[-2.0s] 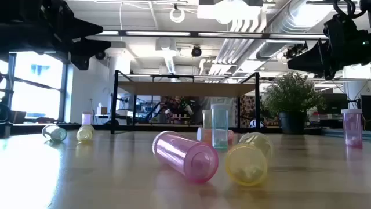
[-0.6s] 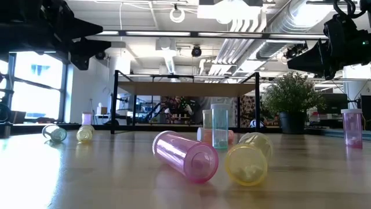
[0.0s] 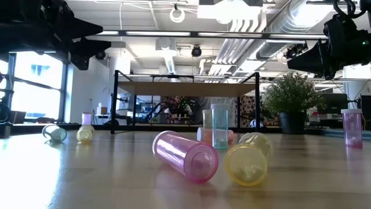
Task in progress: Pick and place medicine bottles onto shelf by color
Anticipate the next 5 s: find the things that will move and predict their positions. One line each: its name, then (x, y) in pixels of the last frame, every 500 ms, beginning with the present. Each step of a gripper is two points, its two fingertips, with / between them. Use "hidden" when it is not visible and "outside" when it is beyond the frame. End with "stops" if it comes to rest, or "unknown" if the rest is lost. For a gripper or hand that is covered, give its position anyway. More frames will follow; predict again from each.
robot's left gripper: (112, 44)/(104, 30) (112, 44)/(104, 30) (113, 50)/(109, 33) (113, 53)/(111, 35) (115, 27)/(115, 10) (106, 17)/(111, 10) (101, 33)/(104, 31) (92, 58)/(91, 55) (89, 75)/(89, 72) (91, 87)/(89, 83) (85, 94)/(83, 89)

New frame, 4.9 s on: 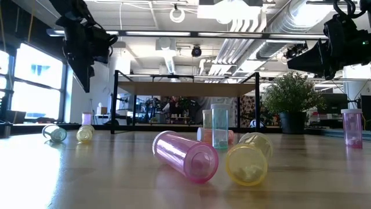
pink medicine bottle: (86, 122) (86, 122) (86, 122) (86, 122) (86, 122) (86, 122) (85, 122) (86, 118) (91, 101) (96, 83) (106, 51)
robot's left gripper: (87, 92)/(85, 87) (83, 101)/(80, 98) (86, 107)/(85, 106) (87, 111)/(87, 111) (87, 116)/(87, 116) (87, 118)/(88, 119) (87, 118)/(88, 119) (86, 118)/(87, 118) (88, 105)/(90, 105) (95, 81)/(98, 81) (106, 50)/(109, 50)

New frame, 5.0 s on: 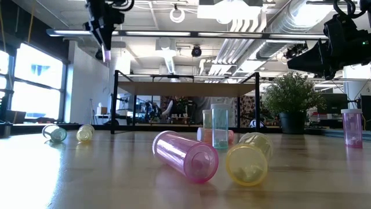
pink medicine bottle: (106, 51) (132, 46) (146, 61) (149, 74) (148, 82) stops
robot's left gripper: (106, 50)/(109, 50) (130, 47)/(133, 46) (145, 61)/(148, 60) (147, 72)/(150, 71) (145, 78)/(148, 78) (145, 78)/(148, 78) (145, 78)/(149, 78) (146, 76)/(151, 75) (152, 59)/(156, 57) (170, 34)/(175, 29) (185, 18)/(189, 10)
robot's right gripper: (286, 66)/(287, 68) (286, 66)/(287, 68) (286, 66)/(287, 68) (286, 66)/(287, 68) (286, 65)/(287, 68) (286, 65)/(287, 68) (286, 65)/(287, 68) (286, 64)/(287, 67) (286, 43)/(286, 47) (290, 17)/(290, 24) (288, 7)/(288, 16)

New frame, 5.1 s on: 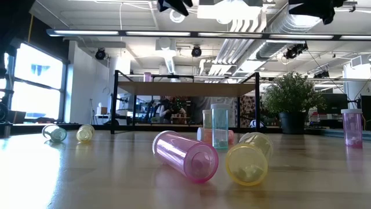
robot's left gripper: (187, 15)/(190, 7) (190, 14)/(194, 5) (179, 19)/(183, 7) (156, 24)/(158, 13) (138, 16)/(138, 4) (134, 11)/outside (130, 18)/(129, 3) stops
robot's right gripper: (287, 5)/(287, 13) outside/(285, 4) outside/(282, 6) outside/(270, 9) (244, 5)/(246, 17) (223, 9)/(225, 19) (212, 46)/(213, 53) (210, 84)/(211, 87) (209, 95)/(212, 97) (206, 112)/(208, 113) (206, 118)/(208, 118)

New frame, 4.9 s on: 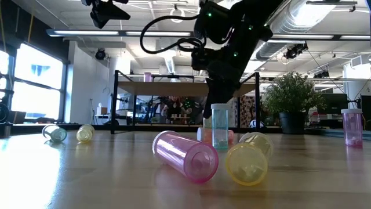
yellow medicine bottle: (208, 123) (208, 122) (204, 106) (201, 62) (219, 51) (230, 54) (230, 73) (228, 82) stops
robot's left gripper: (130, 18)/(128, 3) (130, 18)/(128, 4) (130, 18)/(128, 4) (130, 17)/(128, 4) (131, 17)/(129, 4) (131, 19)/(130, 6) (131, 20)/(131, 7) stops
robot's right gripper: (206, 118)/(208, 118) (206, 118)/(207, 118) (201, 101)/(202, 102) (199, 48)/(201, 51) (221, 35)/(223, 37) (232, 52)/(234, 53) (227, 72)/(230, 73) (225, 78)/(226, 78) (225, 78)/(227, 79) (225, 78)/(228, 79) (224, 69)/(227, 70)

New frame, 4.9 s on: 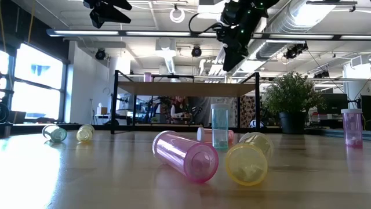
robot's left gripper: (131, 22)/(132, 10) (129, 23)/(130, 11) (110, 40)/(115, 25) (92, 34)/(97, 15) (65, 31)/(77, 9) (12, 44)/(42, 23) (2, 78)/(41, 63) (45, 96)/(74, 88) (50, 100)/(78, 95) (25, 122)/(59, 120) (39, 130)/(71, 128)
robot's right gripper: (223, 71)/(227, 72) (224, 55)/(228, 57) (225, 49)/(229, 53) (220, 41)/(225, 47) (224, 40)/(229, 45) (229, 42)/(233, 47) (228, 42)/(232, 46) (226, 41)/(230, 46) stops

